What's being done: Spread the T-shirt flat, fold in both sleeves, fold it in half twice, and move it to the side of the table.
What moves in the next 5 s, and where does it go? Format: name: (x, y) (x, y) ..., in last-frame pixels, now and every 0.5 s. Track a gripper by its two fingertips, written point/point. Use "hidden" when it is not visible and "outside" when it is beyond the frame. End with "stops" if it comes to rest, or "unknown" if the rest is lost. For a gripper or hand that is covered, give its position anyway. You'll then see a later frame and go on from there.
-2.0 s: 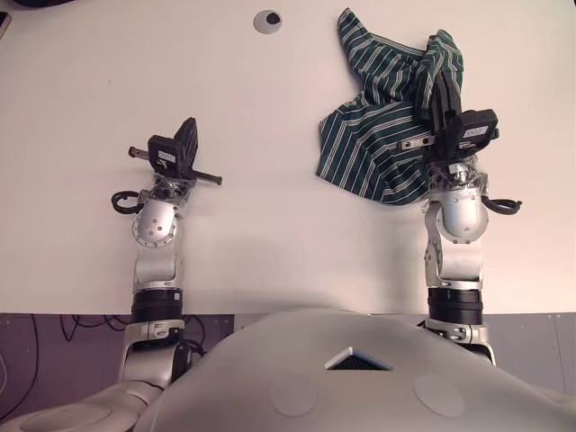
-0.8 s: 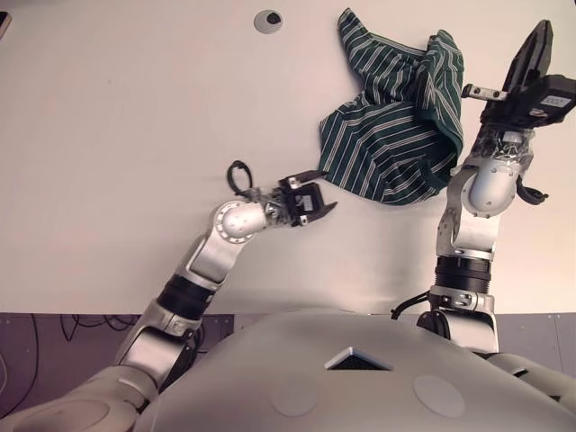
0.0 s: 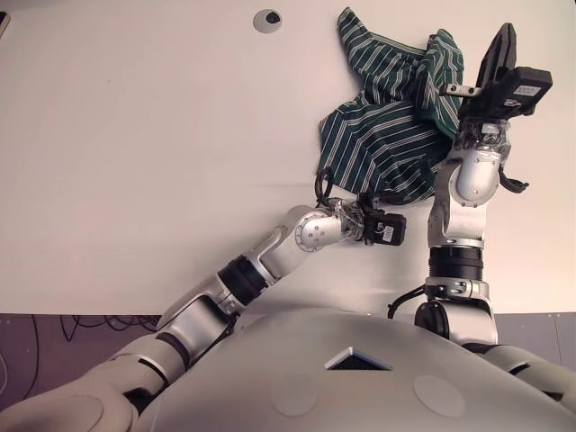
green striped T-shirt: (396, 119) (396, 119) (392, 115) (374, 110) (322, 123) (320, 125) (319, 126) (318, 125) (316, 123) (307, 97) (297, 65)
left gripper: (404, 198)/(401, 229) (420, 165)/(419, 196) (418, 170)/(418, 176) (357, 163)/(357, 168) (248, 153)/(249, 157) (256, 152)/(258, 156) (268, 154)/(270, 158) (275, 156)/(277, 160) (260, 152)/(262, 156) (208, 84)/(212, 88) (148, 0)/(153, 4)
right gripper: (506, 23)/(511, 23) (501, 22)/(507, 22) (500, 23)/(505, 23) (493, 23)/(498, 23) (451, 39)/(456, 39) (350, 121)/(363, 93) (323, 139)/(333, 112) (322, 137)/(326, 120) (350, 122)/(352, 114) (417, 68)/(419, 62) (493, 4)/(497, 0)

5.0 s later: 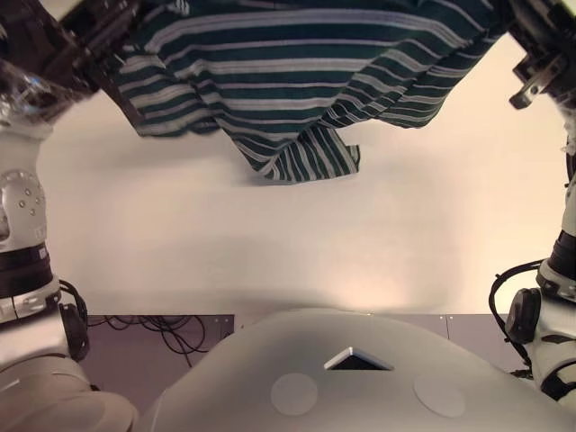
green striped T-shirt: (297, 65) (291, 21) (285, 15) (276, 42) (279, 121) (283, 195) (281, 202) (280, 204) (282, 194) (294, 176) (308, 165)
left gripper: (148, 0)/(153, 4) outside outside outside outside (245, 297)/(244, 305) (229, 257)/(224, 288) (210, 180)/(208, 204) (214, 124)/(215, 127) (214, 80)/(217, 85) (211, 108)/(214, 114)
right gripper: (493, 4)/(497, 0) outside outside outside outside (371, 269)/(371, 261) (382, 254)/(380, 229) (372, 172)/(371, 154) (346, 107)/(348, 102) (365, 93)/(367, 89) (372, 91)/(375, 87)

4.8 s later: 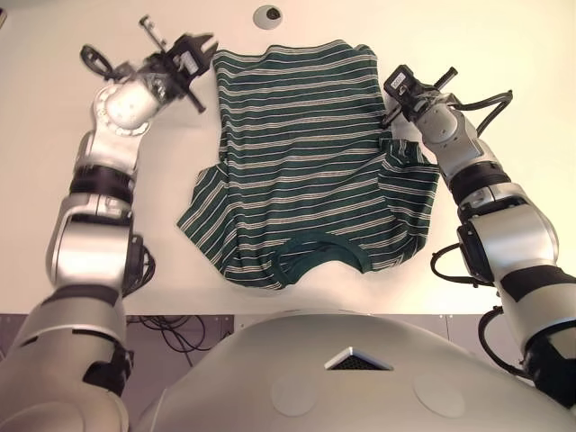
green striped T-shirt: (306, 165) (311, 166) (300, 166) (296, 172) (295, 177) (294, 177) (295, 177) (301, 176) (305, 176) (305, 178) (304, 180)
left gripper: (213, 34)/(219, 41) (207, 218)/(207, 222) (187, 210)/(187, 215) (184, 191)/(188, 204) (161, 189)/(170, 203) (152, 195)/(163, 207) (166, 196)/(172, 203) (212, 192)/(215, 197) (244, 196)/(251, 209) (246, 197)/(256, 217) (246, 191)/(253, 214)
right gripper: (384, 88)/(387, 85) (355, 95)/(357, 91) (379, 165)/(382, 158) (377, 189)/(380, 182) (375, 179)/(378, 173) (377, 167)/(380, 162) (377, 167)/(381, 161) (379, 172)/(383, 167) (409, 189)/(420, 184) (423, 205)/(435, 199) (416, 216)/(420, 211)

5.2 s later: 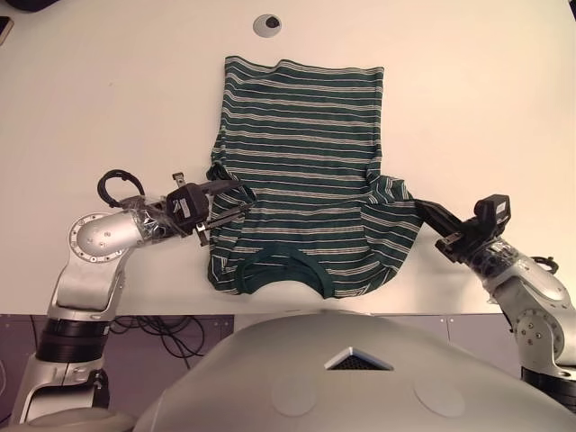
green striped T-shirt: (303, 181) (300, 179) (298, 177) (298, 178) (298, 179) (290, 192) (281, 208) (273, 219) (270, 178) (268, 159) (266, 153)
left gripper: (243, 183)/(251, 207) (247, 194)/(250, 219) (243, 196)/(245, 222) (228, 204)/(230, 238) (214, 212)/(215, 254) (212, 242)/(212, 275) (214, 279)/(213, 297) (221, 298)/(220, 305) (215, 193)/(215, 200) (199, 125)/(201, 133) (187, 103)/(192, 114)
right gripper: (413, 204)/(416, 199) (351, 211)/(354, 203) (326, 244)/(330, 229) (348, 257)/(349, 233) (371, 270)/(368, 237) (374, 283)/(372, 256) (373, 295)/(372, 279) (373, 293)/(373, 283) (359, 166)/(361, 158) (346, 119)/(346, 109) (347, 85)/(346, 75)

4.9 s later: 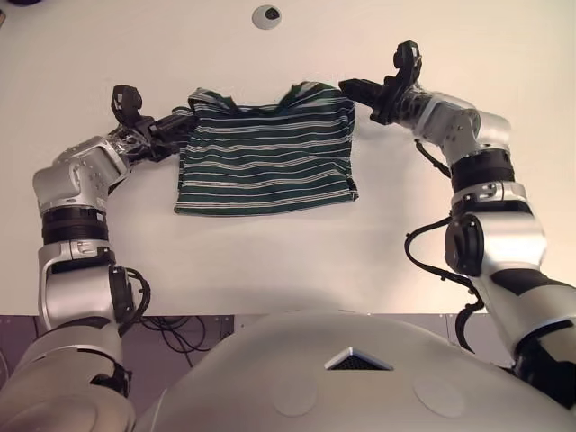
green striped T-shirt: (266, 153) (265, 153) (265, 153) (274, 158) (283, 162) (286, 164) (287, 164) (287, 161) (288, 159) (301, 180) (311, 189)
left gripper: (194, 115)/(198, 129) (159, 53)/(167, 56) (265, 181)/(265, 185) (245, 168)/(246, 171) (231, 128)/(231, 132) (231, 190)/(235, 208) (247, 223)/(249, 245) (260, 227)/(261, 239) (267, 227)/(267, 233) (255, 223)/(255, 228) (246, 192)/(247, 200)
right gripper: (343, 94)/(338, 83) (365, 50)/(375, 45) (318, 112)/(320, 108) (349, 165)/(349, 160) (339, 196)/(339, 191) (355, 230)/(359, 207) (341, 242)/(344, 213) (331, 227)/(331, 209) (329, 215)/(325, 207) (347, 231)/(345, 223) (357, 211)/(358, 203)

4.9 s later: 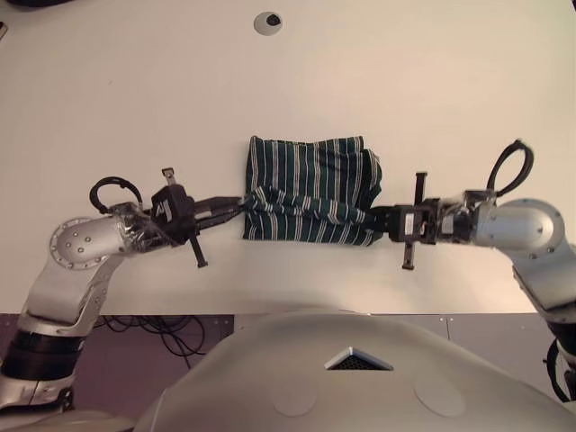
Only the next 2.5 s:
green striped T-shirt: (311, 192) (310, 178) (316, 159) (320, 149) (332, 136) (353, 116)
left gripper: (247, 200)/(248, 206) (243, 163)/(246, 175) (228, 124)/(237, 135) (225, 94)/(234, 100) (222, 76)/(228, 80) (210, 63)/(214, 65)
right gripper: (362, 221)/(362, 214) (339, 171)/(343, 157) (336, 126)/(342, 108) (340, 84)/(352, 62) (340, 77)/(351, 60) (338, 94)/(343, 88)

